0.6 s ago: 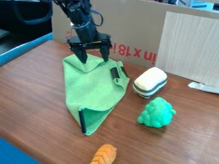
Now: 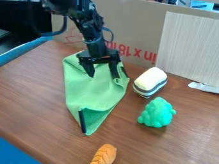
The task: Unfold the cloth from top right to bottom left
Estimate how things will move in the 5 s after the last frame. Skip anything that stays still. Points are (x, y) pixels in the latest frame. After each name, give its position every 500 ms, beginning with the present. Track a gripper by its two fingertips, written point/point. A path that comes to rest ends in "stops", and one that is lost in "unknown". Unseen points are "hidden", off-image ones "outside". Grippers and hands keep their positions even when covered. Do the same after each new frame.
green cloth: (93, 87) (93, 87) (93, 87) (93, 87) (94, 87) (93, 87) (85, 88) (78, 89) (67, 88) (60, 86) (56, 87)
black robot gripper: (92, 77)/(115, 74) (98, 78)/(115, 76) (103, 79)/(116, 77) (108, 80)/(116, 79) (103, 76)/(109, 75) (91, 71)/(97, 70) (64, 71)/(70, 70) (37, 71)/(44, 70) (15, 67)/(23, 66) (3, 69)/(8, 69) outside

